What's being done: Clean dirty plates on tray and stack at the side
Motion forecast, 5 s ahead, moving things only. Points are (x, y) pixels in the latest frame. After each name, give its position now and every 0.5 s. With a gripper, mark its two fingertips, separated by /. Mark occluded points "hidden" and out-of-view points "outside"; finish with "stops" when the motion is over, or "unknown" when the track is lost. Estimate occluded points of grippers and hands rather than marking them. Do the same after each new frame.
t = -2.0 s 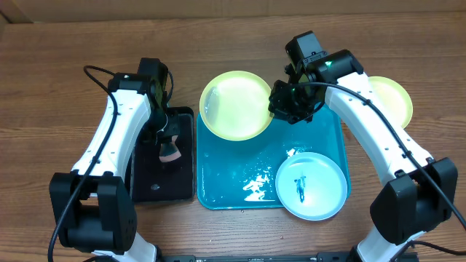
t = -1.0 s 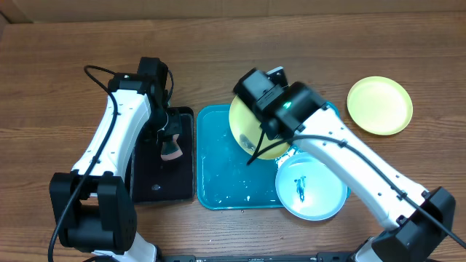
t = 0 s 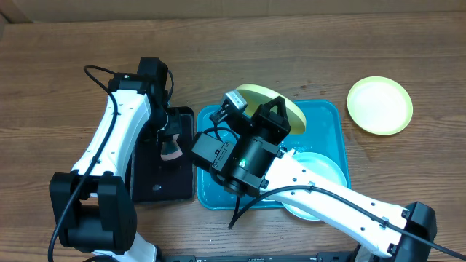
yellow plate: (272, 110) (269, 117) (274, 110) (299, 101) (372, 111) (381, 108) (380, 105) stops
robot's right gripper: (282, 100)/(282, 100) (290, 102)/(291, 102) (283, 123)/(284, 123) (344, 103)/(345, 103) (413, 132)/(413, 133) (404, 129)/(411, 138) (400, 114)/(416, 130) (340, 129)/(368, 141) (317, 171)/(345, 179) (321, 191)/(345, 200) (324, 198)/(348, 207)

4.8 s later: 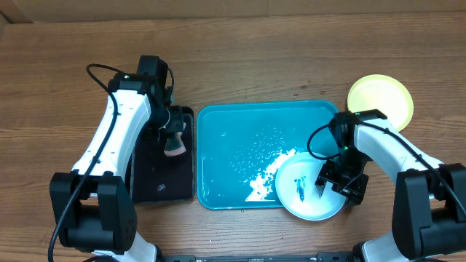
light blue plate: (311, 186) (307, 183) (300, 174) (282, 151) (260, 155) (254, 158) (256, 159) (259, 160) (258, 160) (253, 159) (257, 164)
green and pink sponge: (175, 139) (175, 138) (176, 138) (179, 137) (211, 134) (235, 151) (247, 160) (256, 166) (264, 170) (239, 152) (241, 157)
robot's left gripper: (172, 136)/(172, 136) (173, 134)/(173, 134) (173, 134)/(173, 134) (175, 134)/(175, 134) (210, 129)/(210, 129) (240, 148)/(240, 148) (238, 156)/(239, 156) (260, 166)/(260, 166) (264, 165)/(264, 165) (231, 146)/(231, 146) (240, 158)/(241, 158)
robot's right gripper: (322, 197)/(346, 207) (328, 191)/(344, 198) (329, 175)/(337, 178) (317, 159)/(317, 159) (288, 160)/(289, 160) (288, 161)/(288, 161) (288, 162)/(288, 162) (292, 164)/(292, 164) (291, 165)/(291, 165) stops

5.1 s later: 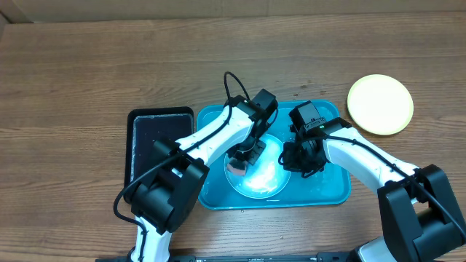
light blue plate: (258, 165) (255, 159) (256, 148) (255, 146) (257, 151) (258, 151) (258, 151) (258, 149) (259, 141) (260, 133) (267, 118)
green and pink sponge: (243, 159) (265, 171) (261, 162) (234, 141) (194, 135) (178, 137) (177, 133) (179, 142) (180, 147) (182, 152) (183, 154)
robot's left gripper: (244, 160)/(244, 160) (268, 170)/(268, 170) (258, 157)/(258, 157) (228, 137)/(228, 137) (190, 131)/(190, 131) (177, 134)/(177, 134) (172, 128)/(172, 128) (178, 142)/(178, 142) (162, 152)/(194, 150) stops
robot's right gripper: (290, 168)/(290, 168) (288, 155)/(288, 155) (290, 156)/(290, 156) (288, 158)/(289, 158) (293, 158)/(293, 158) (285, 142)/(309, 143) (277, 152)/(296, 154) (276, 153)/(287, 154) (281, 155)/(281, 155) (284, 137)/(284, 137) (329, 136)/(329, 136)

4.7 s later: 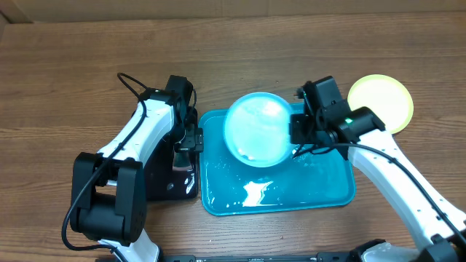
light blue plate: (260, 130) (272, 111) (284, 93) (273, 89) (286, 97) (316, 115) (320, 109) (321, 100) (312, 102) (284, 111) (337, 95)
robot's right gripper: (298, 130)/(298, 130) (340, 138)/(340, 138) (337, 101)/(337, 101) (307, 99)/(307, 99) (329, 96)/(329, 96) (343, 108)/(343, 108) (344, 98)/(344, 98) (340, 93)/(340, 93) (340, 92)/(340, 92) (315, 116)/(316, 116) (373, 110)/(373, 110)

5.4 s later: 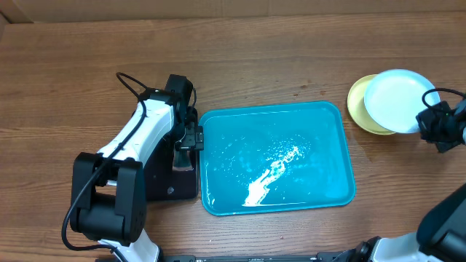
light blue plate: (402, 101) (389, 103) (381, 103) stops
robot's left gripper: (162, 151)/(196, 148) (162, 151)/(196, 148) (162, 148)/(196, 145) (139, 123)/(179, 116) (97, 156)/(145, 143) (93, 176)/(141, 164) stops
robot's right gripper: (423, 130)/(423, 130) (404, 122)/(410, 129) (384, 115)/(406, 142) (360, 78)/(396, 90) (347, 85)/(386, 91) (348, 85)/(386, 91) (345, 80)/(383, 86) (343, 86)/(380, 93) (338, 82)/(373, 88) (326, 92)/(367, 84) (331, 145)/(372, 129)

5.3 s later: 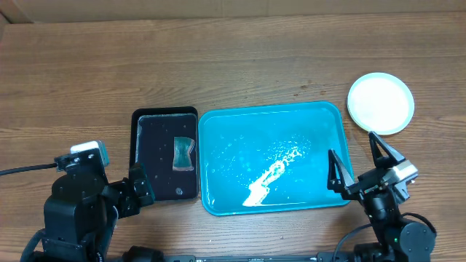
robot's left gripper: (92, 177)/(141, 164) (92, 177)/(141, 164) (92, 177)/(141, 164) (92, 177)/(141, 164) (92, 177)/(141, 164) (92, 177)/(141, 164) (92, 177)/(141, 164) (92, 177)/(141, 164) (93, 145)/(140, 132) (116, 147)/(151, 139) (129, 151)/(160, 146)
robot's right gripper: (329, 147)/(368, 131) (327, 151)/(364, 135) (321, 153)/(355, 145) (321, 155)/(356, 145) (326, 153)/(364, 144) (341, 148)/(381, 145) stops

